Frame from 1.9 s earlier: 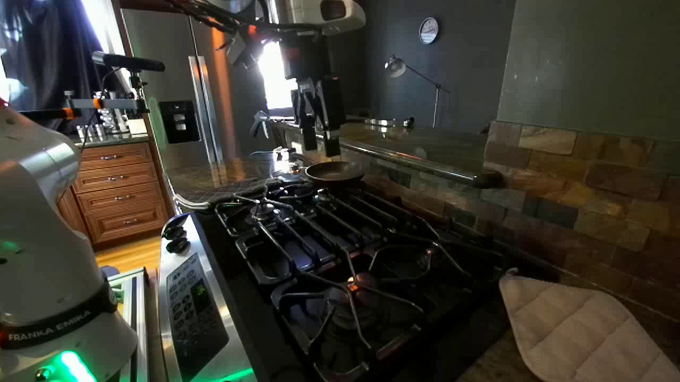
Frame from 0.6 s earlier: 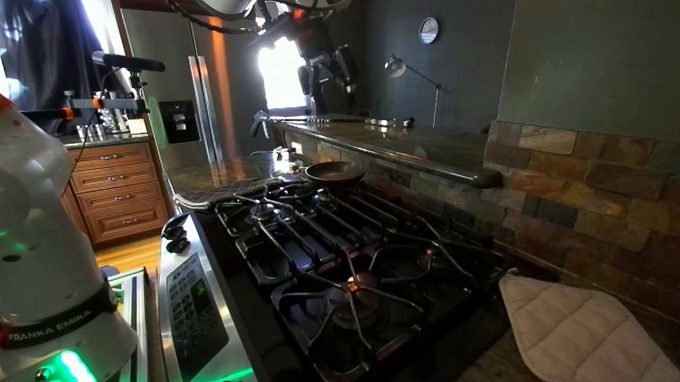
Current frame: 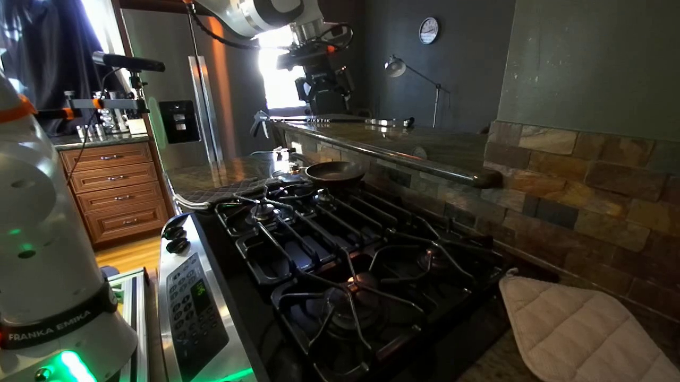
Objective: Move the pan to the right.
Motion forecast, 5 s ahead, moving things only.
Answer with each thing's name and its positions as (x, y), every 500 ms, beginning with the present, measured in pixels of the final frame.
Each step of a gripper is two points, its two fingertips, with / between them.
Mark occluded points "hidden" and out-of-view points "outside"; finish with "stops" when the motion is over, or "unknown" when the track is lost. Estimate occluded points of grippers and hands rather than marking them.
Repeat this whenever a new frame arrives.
gripper: (347, 109)/(318, 114) (347, 109)/(318, 114) (321, 111)/(294, 117) (315, 125)/(289, 130) (316, 126)/(291, 132) (318, 135)/(296, 139) (311, 139)/(289, 140) (313, 140)/(291, 142) (317, 140)/(296, 144) (315, 147)/(294, 151) (316, 154)/(295, 159)

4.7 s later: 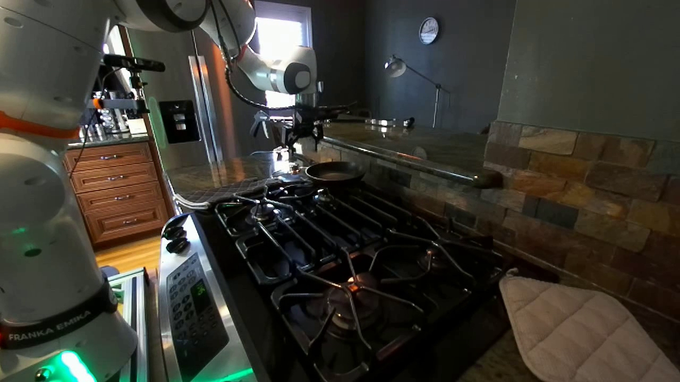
gripper: (315, 150)/(294, 154) (316, 156)/(295, 160) (316, 157)/(296, 162) (317, 158)/(298, 163) (313, 162)/(304, 165) (316, 161)/(301, 165) (312, 163)/(305, 166) (313, 164)/(306, 166) (320, 165)/(313, 167) stops

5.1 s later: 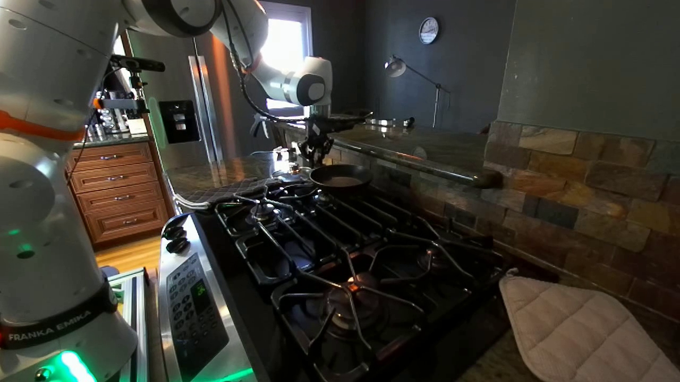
small dark frying pan: (339, 176) (341, 180) (343, 184) (344, 184) (348, 187) (356, 191) (360, 195) (363, 197) (376, 204) (386, 209) (394, 213)
gripper: (320, 165)/(313, 167) (324, 167)/(316, 169) (327, 171)/(319, 173) (327, 171)/(319, 174) (330, 173)/(322, 176) (337, 177)/(329, 179) (341, 180)/(332, 182) (344, 181)/(335, 184) (357, 185)/(348, 188) (361, 189)/(352, 191) (363, 193)/(354, 196)

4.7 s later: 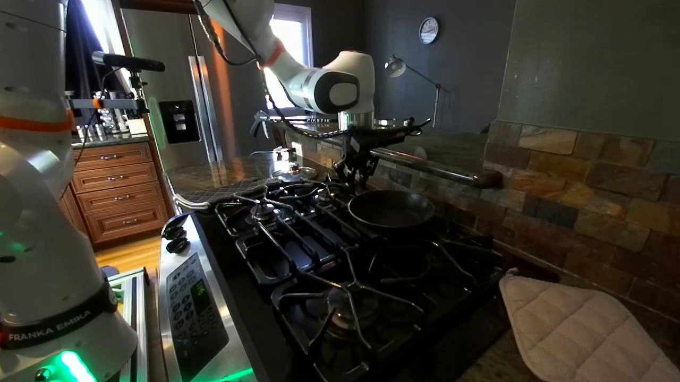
small dark frying pan: (389, 210) (396, 215) (404, 219) (411, 223) (419, 228) (429, 234) (435, 237) stops
gripper: (362, 190)/(353, 193) (363, 193)/(354, 196) (370, 196)/(360, 199) (380, 201)/(370, 205) (384, 203)/(374, 206) (391, 206)/(381, 209) (397, 208)/(386, 211) (398, 206)/(388, 210) (400, 207)/(390, 210) (409, 198)/(385, 207) (413, 194)/(381, 201)

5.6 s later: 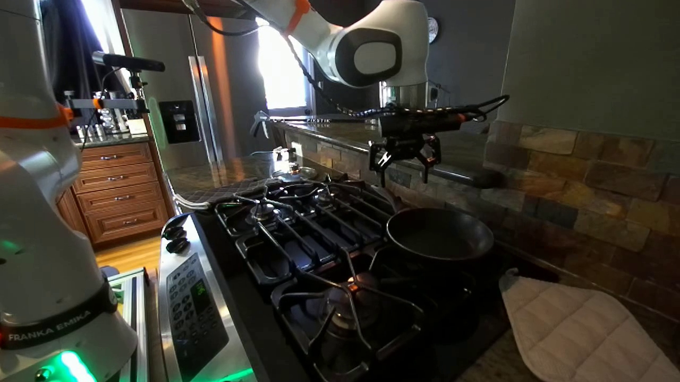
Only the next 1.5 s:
gripper: (423, 182)/(385, 186) (428, 161)/(383, 163) (432, 140)/(383, 144) (427, 132)/(377, 134)

